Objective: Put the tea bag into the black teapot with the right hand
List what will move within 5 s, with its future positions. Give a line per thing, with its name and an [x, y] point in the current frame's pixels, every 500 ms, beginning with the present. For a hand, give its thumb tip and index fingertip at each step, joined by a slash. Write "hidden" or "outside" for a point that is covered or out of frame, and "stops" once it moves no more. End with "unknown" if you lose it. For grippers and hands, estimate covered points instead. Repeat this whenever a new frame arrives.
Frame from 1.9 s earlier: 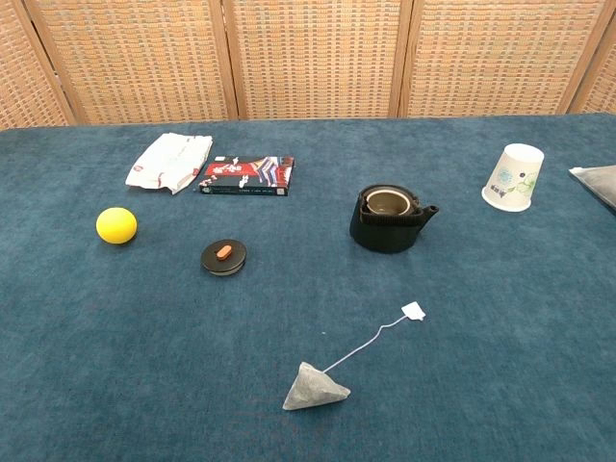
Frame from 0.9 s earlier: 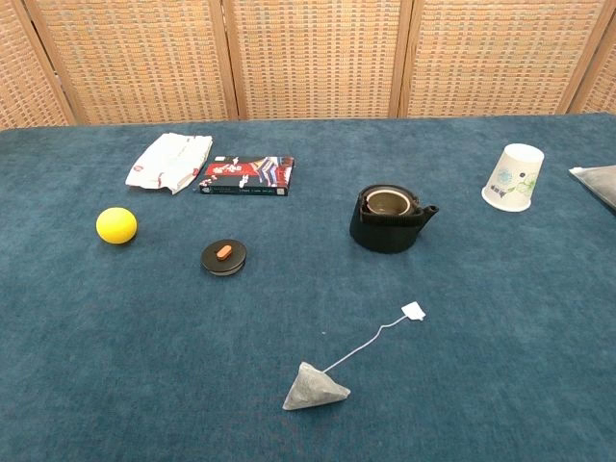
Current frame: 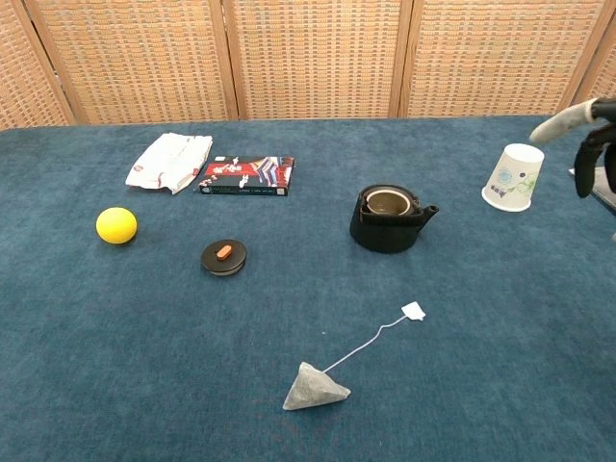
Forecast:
right robot hand: [613, 238]/[532, 138] [522, 272]/[471, 227] [484, 288]/[457, 258] [458, 302]/[437, 281] [454, 302]/[437, 283] [446, 307]/[431, 289] [439, 319]/[424, 302] [433, 327]/[419, 310] [427, 323]/[413, 306] [421, 315]/[408, 300] [417, 314]/[406, 301]

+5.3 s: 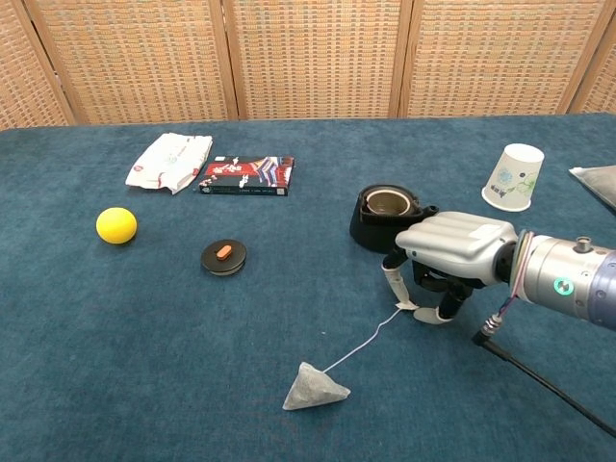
pyramid tea bag: [314, 388] [314, 388] [314, 388] [322, 380] [377, 323] [396, 277] [408, 238] [427, 203] [381, 194] [389, 199] [390, 196]
right robot hand: [415, 314]/[405, 301] [409, 303]/[403, 299] [407, 298]/[403, 295] [412, 273]/[407, 270] [436, 186]/[430, 184] [443, 136]/[437, 134] [444, 96]/[439, 93] [439, 64]/[434, 62] [425, 65]/[421, 63] [418, 77]/[413, 76] [417, 68]/[413, 66]

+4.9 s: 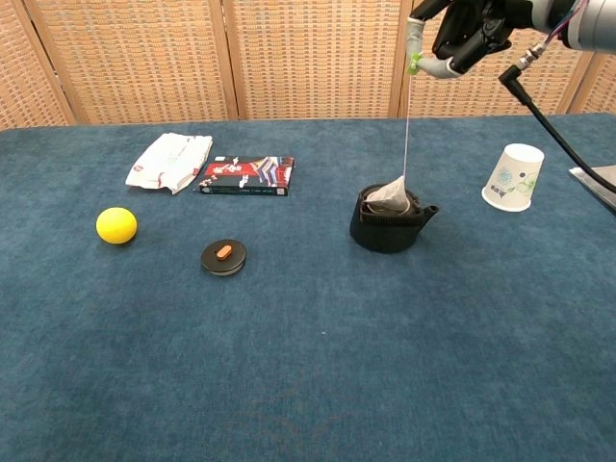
pyramid tea bag: [390, 195] [389, 198] [384, 200] [384, 200] [384, 200] [384, 200] [384, 200] [384, 201] [384, 203] [385, 207] [385, 208]
right robot hand: [418, 62]/[414, 61] [416, 92]/[411, 90] [420, 125]/[415, 123] [450, 154]/[439, 150] [467, 179]/[433, 167] [451, 166]/[405, 160] [421, 161]/[379, 179] [412, 174]/[375, 195] [415, 188]/[378, 205] [413, 197]/[378, 211] [416, 181]/[380, 196]

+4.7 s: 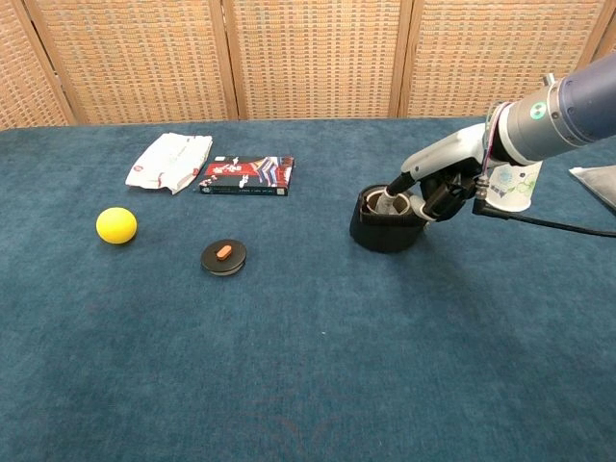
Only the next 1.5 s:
right robot hand: [412, 199]/[380, 214] [419, 169]/[380, 185] [459, 130]/[419, 125] [543, 123]/[506, 78]

